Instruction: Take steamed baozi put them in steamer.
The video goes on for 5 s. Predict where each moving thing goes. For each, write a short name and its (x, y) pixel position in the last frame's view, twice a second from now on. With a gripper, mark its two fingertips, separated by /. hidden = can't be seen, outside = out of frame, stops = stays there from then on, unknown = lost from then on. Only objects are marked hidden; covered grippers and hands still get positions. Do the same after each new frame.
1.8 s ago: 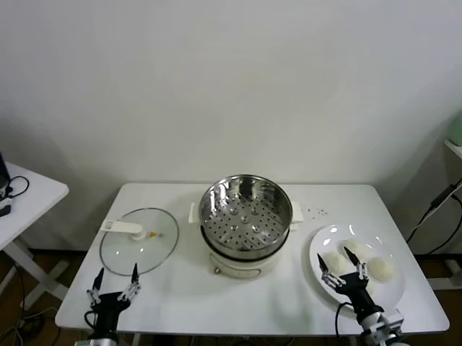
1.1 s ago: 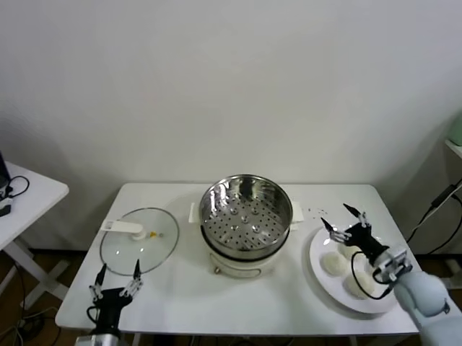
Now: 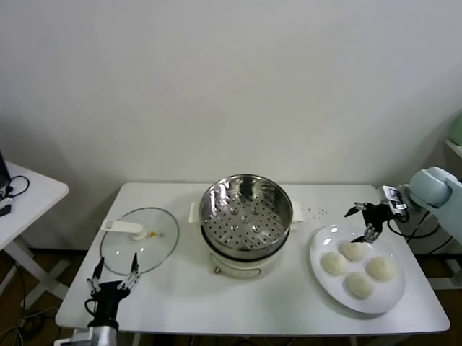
white steamed baozi: (353, 250) (353, 250) (353, 250) (353, 249) (353, 246) (341, 219) (311, 205) (276, 196) (249, 190) (247, 197) (246, 199)
robot's left gripper: (102, 259)/(134, 254) (102, 248)/(134, 244) (103, 246)/(135, 242) (103, 246)/(135, 242) (104, 246)/(136, 242) (108, 247)/(140, 244) (120, 245)/(151, 245) (136, 246)/(166, 249) (142, 251)/(172, 254) (144, 254)/(173, 257) (143, 256)/(173, 260)
robot's right gripper: (344, 222)/(351, 247) (347, 233)/(358, 257) (347, 239)/(359, 263) (347, 238)/(357, 261) (348, 236)/(357, 256) (330, 207)/(342, 226) (294, 166)/(313, 181) (246, 171)/(267, 180) (238, 191)/(260, 197) (235, 197)/(257, 201) (234, 200)/(259, 203)

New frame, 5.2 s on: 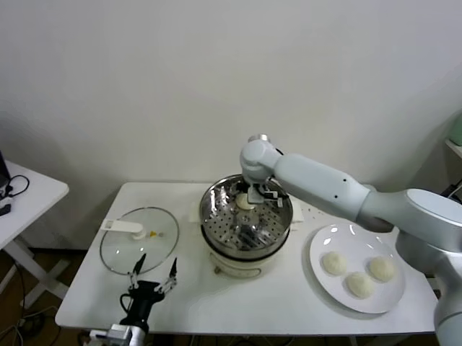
white steamed baozi: (334, 263) (334, 263) (334, 263) (334, 263) (334, 263) (334, 263) (334, 263) (334, 263) (333, 250) (331, 231) (294, 214)
robot's right gripper: (235, 198)/(260, 200) (248, 184)/(274, 191) (292, 178)/(309, 202) (328, 210)/(337, 237) (335, 242)/(343, 270) (334, 250)/(341, 276) (328, 250)/(335, 276) (329, 253)/(335, 276) (330, 252)/(335, 273) (327, 217)/(330, 238) (297, 175)/(299, 195)

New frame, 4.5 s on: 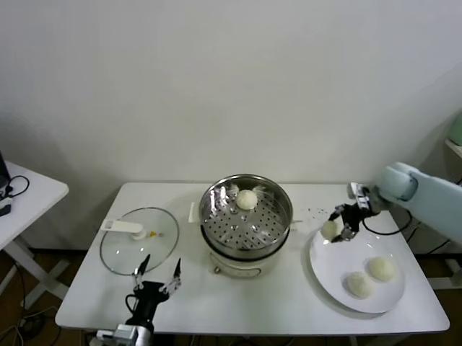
white steamed baozi: (331, 231) (294, 214) (257, 197) (238, 197) (230, 209) (225, 216) stops
robot's left gripper: (148, 256)/(177, 260) (149, 251)/(178, 255) (149, 249)/(178, 253) (149, 251)/(179, 254) (148, 252)/(178, 256) (149, 252)/(179, 256) (149, 252)/(179, 256) (152, 247)/(182, 250) (146, 248)/(176, 252) (144, 252)/(174, 255) (141, 256)/(171, 259)
robot's right gripper: (327, 217)/(330, 238) (297, 175)/(299, 195) (250, 177)/(253, 197) (227, 200)/(230, 219) (222, 208)/(225, 227) (221, 209)/(225, 230) (224, 204)/(229, 227) (257, 190)/(265, 215) (314, 211)/(327, 238) (350, 249)/(362, 278) (358, 263)/(370, 292)

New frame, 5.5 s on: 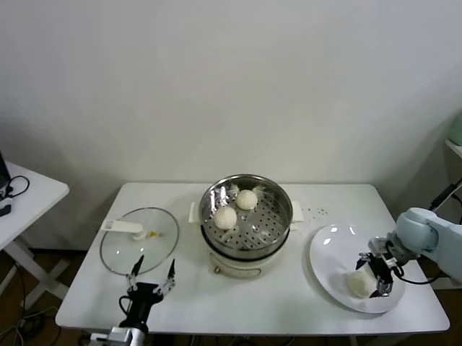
white steamed baozi: (359, 285) (360, 283) (359, 279) (334, 255) (303, 226) (272, 197) (258, 215) (253, 227) (248, 239) stops
robot's left gripper: (142, 257)/(172, 260) (142, 257)/(172, 260) (143, 256)/(173, 259) (143, 258)/(173, 261) (142, 258)/(172, 262) (137, 262)/(167, 265) (137, 268)/(167, 271) (132, 270)/(162, 274) (133, 269)/(163, 273) (134, 270)/(164, 274) (137, 268)/(167, 272)
robot's right gripper: (355, 270)/(368, 299) (352, 272)/(364, 299) (352, 272)/(363, 295) (341, 229)/(355, 250) (304, 176)/(327, 187) (259, 198)/(283, 199) (239, 226)/(262, 223) (236, 239)/(258, 235) (236, 243)/(260, 239) (232, 240)/(260, 235) (239, 227)/(269, 225)

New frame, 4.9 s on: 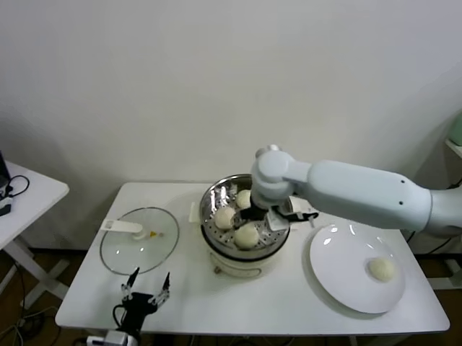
white steamed baozi: (381, 269) (381, 269) (381, 269) (381, 269) (381, 269) (381, 269) (382, 268) (378, 259) (352, 225) (305, 188) (276, 189)
robot's left gripper: (137, 270)/(166, 274) (138, 261)/(168, 265) (144, 255)/(174, 259) (147, 254)/(176, 258) (147, 254)/(177, 258) (149, 254)/(178, 258) (152, 254)/(181, 258) (152, 254)/(182, 258) (154, 251)/(183, 255) (156, 249)/(186, 254) (157, 245)/(187, 251)
robot's right gripper: (236, 232)/(265, 229) (271, 202)/(300, 217) (330, 204)/(346, 232) (367, 236)/(377, 264) (380, 251)/(390, 278) (378, 256)/(388, 283) (379, 258)/(387, 282) (379, 256)/(385, 278) (355, 218)/(358, 239) (309, 176)/(311, 196) (276, 180)/(279, 200)

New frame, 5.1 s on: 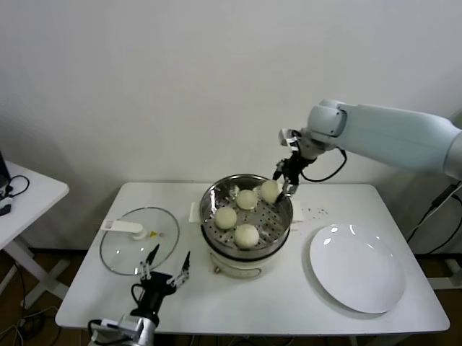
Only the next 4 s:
white steamed baozi: (271, 191) (269, 209) (268, 211) stops
robot's right gripper: (273, 183)/(277, 203) (270, 201)/(274, 221) (268, 207)/(273, 226) (268, 208)/(272, 227) (267, 200)/(272, 223) (266, 178)/(269, 202) (281, 174)/(280, 200) (293, 170)/(282, 195) (309, 169)/(286, 187)

